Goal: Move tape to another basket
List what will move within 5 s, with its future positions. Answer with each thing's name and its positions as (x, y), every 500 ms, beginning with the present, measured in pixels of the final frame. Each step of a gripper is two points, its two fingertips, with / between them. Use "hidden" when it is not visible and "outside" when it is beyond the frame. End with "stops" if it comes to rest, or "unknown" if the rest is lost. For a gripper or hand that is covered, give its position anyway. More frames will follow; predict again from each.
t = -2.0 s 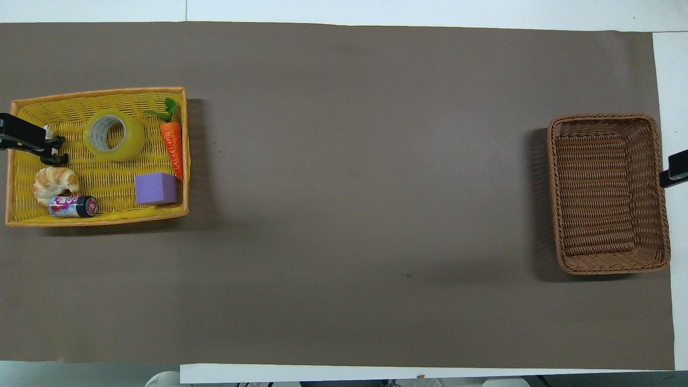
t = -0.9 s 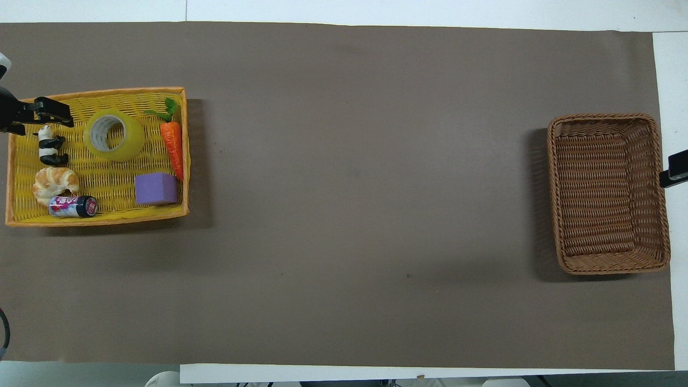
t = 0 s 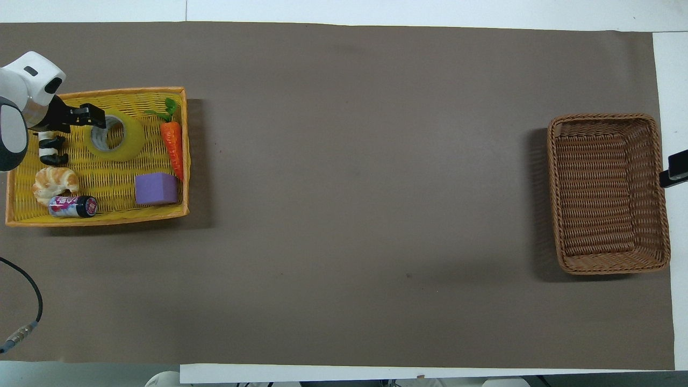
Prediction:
yellow tape roll: (115, 135) (115, 135) (114, 135) (116, 136) (149, 100) (277, 127) (288, 125) stops
robot's left gripper: (100, 123)/(67, 128) (98, 138)/(70, 140) (108, 144)/(86, 146) (102, 142)/(92, 143) (133, 105)/(123, 108) (273, 137)/(262, 138) stops
robot's right gripper: outside/(665, 180) outside/(665, 180) outside/(665, 180) outside/(665, 180) outside/(665, 180) outside/(665, 180) (676, 166)/(625, 161) (522, 141)/(507, 119) (399, 130)/(383, 111) (342, 134)/(328, 113) (320, 140)/(302, 119)

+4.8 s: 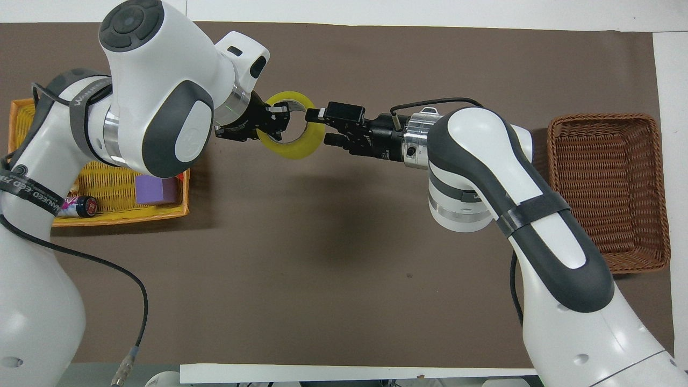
yellow tape roll: (291, 125) (291, 126) (291, 127) (292, 125) (366, 113) (515, 143) (602, 180) (597, 190) stops
robot's left gripper: (277, 134)/(266, 137) (276, 136)/(266, 139) (277, 136)/(266, 139) (286, 137)/(252, 145) (173, 111)/(125, 124) (61, 109)/(13, 121) (44, 108)/outside (16, 127)/outside (5, 128)/outside (4, 149)/outside (13, 154)/outside
robot's right gripper: (325, 137)/(308, 116) (318, 138)/(302, 120) (313, 135)/(302, 123) (314, 135)/(303, 123) (369, 120)/(359, 110) (552, 135)/(550, 126) (630, 189)/(629, 186) (611, 189)/(610, 187) (631, 188)/(623, 186) outside/(659, 164) outside/(668, 174)

